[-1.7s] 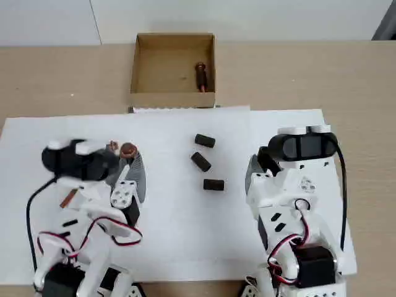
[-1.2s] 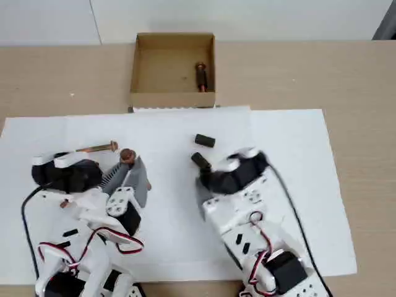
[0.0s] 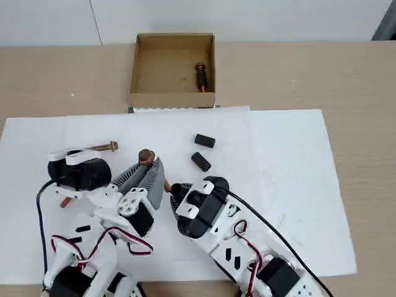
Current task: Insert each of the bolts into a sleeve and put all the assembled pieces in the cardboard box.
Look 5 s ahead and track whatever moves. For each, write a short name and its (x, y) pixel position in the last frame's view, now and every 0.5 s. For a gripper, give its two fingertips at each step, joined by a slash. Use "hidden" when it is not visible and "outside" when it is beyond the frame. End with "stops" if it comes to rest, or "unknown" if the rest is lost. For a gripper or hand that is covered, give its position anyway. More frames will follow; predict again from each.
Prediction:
copper bolt: (157, 172) (159, 174) (162, 175) (168, 189) (170, 193) (181, 190) (201, 179) (230, 156) (233, 89) hidden hidden
black sleeve: (179, 192) (178, 194) (177, 195) (174, 196) (173, 196) (181, 191) (201, 180) (230, 158) (234, 91) hidden hidden
left gripper: (142, 162)/(158, 158) (145, 164)/(161, 160) (148, 165)/(165, 162) (156, 180)/(172, 179) (158, 183)/(177, 185) (150, 176)/(170, 181) (129, 169)/(140, 168) (111, 168)/(121, 168) (108, 176)/(119, 177) (109, 179)/(120, 180) (110, 179)/(121, 181)
right gripper: (171, 196)/(183, 184) (169, 197)/(180, 185) (168, 198)/(178, 186) (167, 197)/(177, 185) (167, 195)/(176, 184) (175, 190)/(186, 179) (194, 180)/(208, 172) (221, 158)/(237, 152) (225, 94)/(240, 89) (204, 67)/(219, 62) (187, 79)/(201, 72)

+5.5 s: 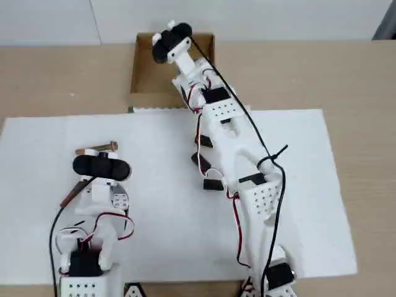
left gripper: (110, 179)/(121, 181) (110, 179)/(121, 181) (110, 179)/(121, 181) (110, 179)/(121, 181) (110, 179)/(121, 181) (110, 179)/(121, 181) (110, 179)/(121, 181) (110, 179)/(121, 181) (110, 179)/(121, 181) (102, 175)/(113, 176) (88, 154)/(100, 155)
right gripper: (185, 79)/(203, 70) (189, 84)/(206, 74) (195, 98)/(213, 90) (198, 114)/(217, 106) (192, 148)/(211, 137) (192, 153)/(209, 143) (191, 158)/(206, 149) (191, 163)/(204, 154) (191, 155)/(205, 147) (228, 132)/(243, 127) (243, 131)/(259, 126)

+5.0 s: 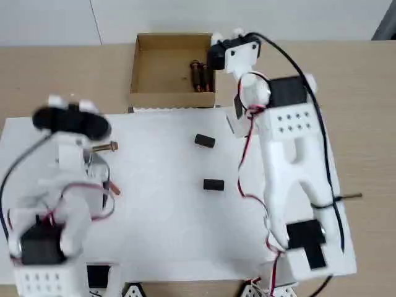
left gripper: (88, 154)/(100, 155) (86, 134)/(98, 138) (85, 127)/(98, 136) (85, 129)/(96, 143) (88, 135)/(98, 150) (93, 138)/(101, 151) (99, 139)/(105, 149) stops
right gripper: (243, 131)/(259, 126) (260, 165)/(276, 161) (278, 189)/(294, 187) (283, 188)/(299, 185) stops

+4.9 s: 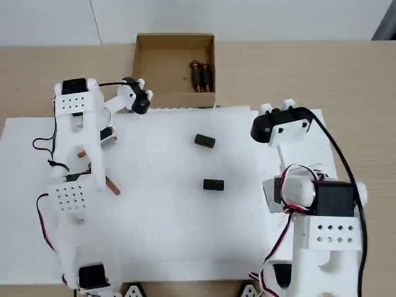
copper bolt: (97, 146) (97, 147) (97, 147) hidden hidden (108, 135) (105, 155) (110, 166) (119, 170) (148, 167) (160, 165)
black sleeve: hidden hidden hidden hidden hidden hidden hidden hidden (220, 177) (188, 184) (184, 188)
left gripper: (101, 140)/(105, 147) (100, 141)/(104, 148) (100, 141)/(104, 148) (92, 119)/(98, 126) (98, 123)/(106, 128) (103, 127)/(115, 131) (101, 146)/(115, 148) (103, 157)/(116, 154) (110, 161)/(124, 156) (132, 158)/(149, 153) (144, 155)/(161, 150)
right gripper: (282, 189)/(298, 186) (282, 189)/(298, 186) (282, 189)/(298, 186) (283, 191)/(299, 187) (281, 193)/(298, 189) (279, 195)/(296, 191) (275, 191)/(292, 188) (263, 178)/(279, 174) (211, 176)/(226, 169) (178, 185)/(193, 175) (174, 191)/(188, 180)

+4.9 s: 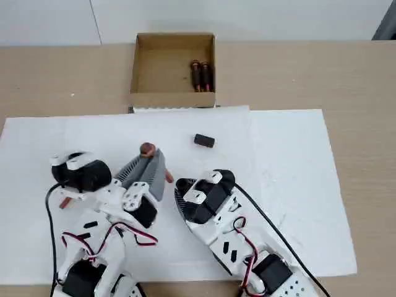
copper bolt: (158, 164) (166, 168) (170, 171) (173, 178) (177, 185) (180, 192) (207, 181) (233, 170) (235, 132) (212, 67) (191, 66)
black sleeve: (184, 187) (181, 191) (182, 191) (181, 192) (181, 192) (181, 192) (207, 182) (234, 172) (235, 133) (212, 68) (191, 66)
left gripper: (142, 154)/(160, 150) (150, 157)/(167, 152) (155, 160)/(171, 157) (158, 165)/(178, 166) (161, 170)/(184, 176) (164, 175)/(191, 185) (142, 177)/(162, 184) (120, 180)/(133, 182) (116, 181)/(127, 183) stops
right gripper: (175, 190)/(189, 179) (172, 194)/(185, 183) (173, 194)/(185, 181) (173, 193)/(185, 181) (173, 192)/(185, 180) (173, 192)/(185, 179) (198, 180)/(213, 172) (224, 168)/(240, 164) (225, 132)/(242, 127) (204, 71)/(220, 66) (184, 69)/(198, 63)

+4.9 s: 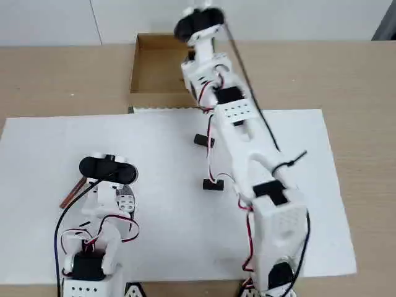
copper bolt: (194, 62) (181, 81) (173, 92) stops
black sleeve: (194, 62) (182, 81) (174, 93) stops
right gripper: (186, 65)/(200, 59) (176, 86)/(188, 77) (172, 98)/(184, 87) (180, 103)/(197, 92) (197, 133)/(215, 124) (197, 170)/(212, 157) (203, 187)/(216, 171) (206, 193)/(217, 176) (207, 193)/(216, 177) (208, 191)/(215, 178) (209, 185)/(217, 171)

